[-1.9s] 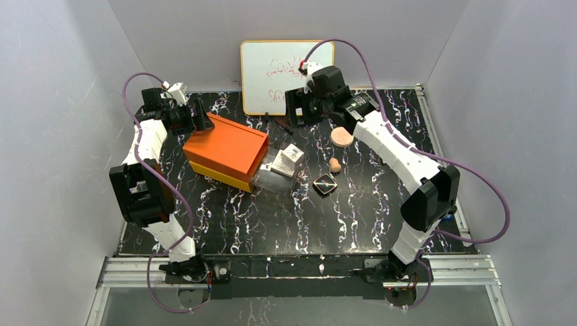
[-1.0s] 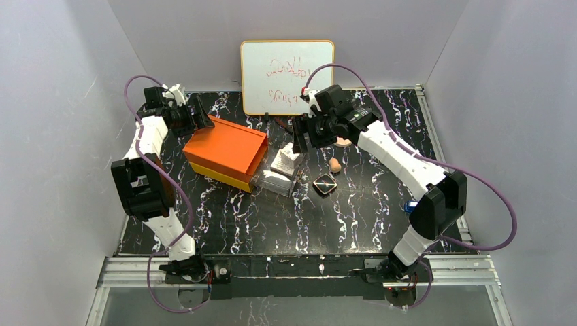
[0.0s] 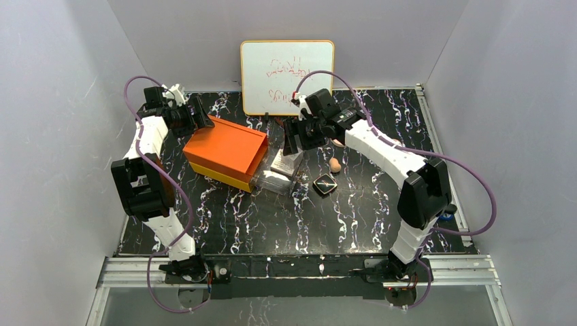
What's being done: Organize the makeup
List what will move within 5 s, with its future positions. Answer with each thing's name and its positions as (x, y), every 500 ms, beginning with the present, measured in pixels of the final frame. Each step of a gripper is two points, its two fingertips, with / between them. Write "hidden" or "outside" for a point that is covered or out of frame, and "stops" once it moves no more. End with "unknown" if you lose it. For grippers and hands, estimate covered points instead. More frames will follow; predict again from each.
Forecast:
small white cosmetic box: (291, 153) (289, 154) (288, 154) (288, 154) (288, 155) (288, 154) (288, 154) (288, 154) (288, 155) (283, 154) (279, 152)
robot's right gripper: (284, 153)/(302, 148) (271, 151)/(289, 146) (259, 148)/(278, 142) (281, 135)/(305, 131) (277, 145)/(299, 148) (274, 146)/(295, 150) (280, 142)/(302, 146) (281, 149)/(304, 153) (281, 150)/(303, 154) (275, 148)/(296, 152) (268, 152)/(289, 156)

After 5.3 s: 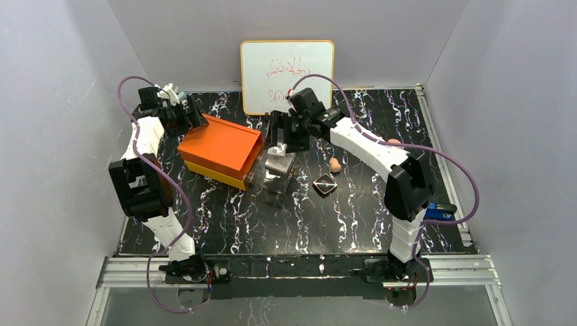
small white cosmetic box: (277, 150) (268, 151) (261, 151) stops
robot's right gripper: (264, 148)/(285, 151) (247, 142)/(268, 146) (249, 137)/(270, 140) (309, 102)/(333, 108) (324, 141)/(346, 143) (314, 129)/(334, 129) (322, 164)/(345, 156) (316, 185)/(336, 173) (312, 188)/(332, 176) (315, 191)/(333, 182) (317, 189)/(333, 183)

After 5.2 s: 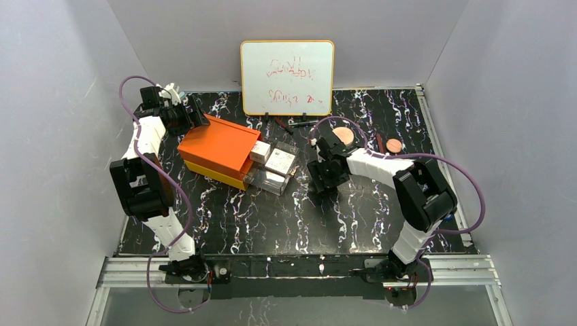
wide clear drawer: (272, 169) (272, 169) (272, 169) (272, 169) (272, 169) (272, 169) (272, 169) (272, 169) (271, 169) (263, 166) (250, 163)
black square compact: (325, 185) (309, 163) (279, 146) (259, 170) (259, 175) (267, 167) (275, 162) (278, 162) (277, 162) (268, 158) (251, 152)
robot's right gripper: (318, 191)/(334, 185) (315, 163)/(333, 157) (264, 149)/(280, 137) (257, 180)/(271, 166) (257, 180)/(270, 165) (272, 166)/(286, 153) (270, 170)/(284, 157) (271, 148)/(291, 133) (305, 166)/(330, 159) (291, 164)/(315, 159) (257, 152)/(280, 148)

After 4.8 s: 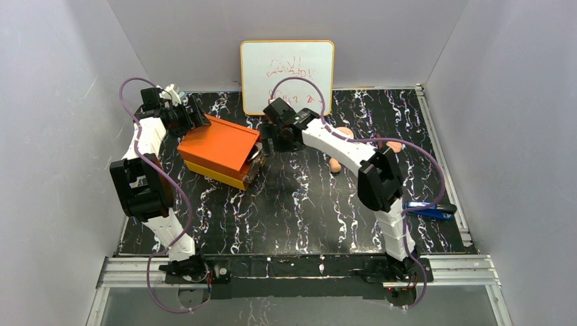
robot's right gripper: (268, 155)/(291, 151) (262, 165)/(285, 159) (273, 175)/(286, 167) (254, 170)/(263, 158) (255, 170)/(261, 162) (258, 166)/(260, 163) (257, 167)/(261, 161) (254, 168)/(261, 158) (255, 166)/(262, 156) (257, 159)/(265, 148) (254, 157)/(262, 146)

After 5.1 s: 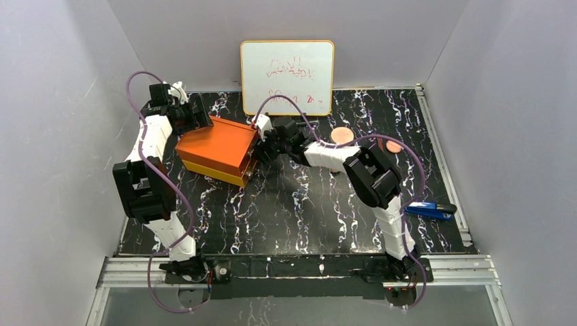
small clear drawer with metal knob: (243, 152) (245, 152) (248, 153) (266, 157) stops
red lip gloss with black cap: (284, 126) (284, 126) (284, 126) (284, 126) (284, 126) (284, 126) (284, 127) (289, 132) (291, 133) (282, 123) (272, 154)
robot's right gripper: (253, 157)/(261, 146) (254, 162)/(260, 154) (259, 161)/(264, 154) (278, 167)/(283, 159) (296, 149)/(311, 136) (280, 110)/(291, 104) (285, 133)/(292, 129) (289, 135)/(289, 135) (307, 130)/(307, 130) (287, 133)/(287, 133) (284, 159)/(284, 159)

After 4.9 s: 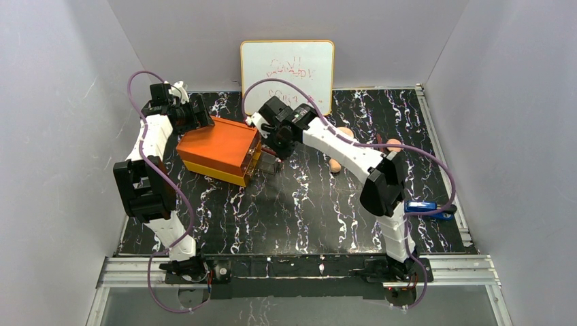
robot's right gripper: (283, 156)/(283, 156) (284, 161)/(284, 161) (281, 157)/(284, 154) (276, 156)/(289, 141) (310, 118)/(330, 109) (304, 124)/(321, 118) (296, 121)/(311, 114) (298, 127)/(311, 120) (300, 127)/(312, 120) (298, 131)/(310, 124) (297, 135)/(309, 130)

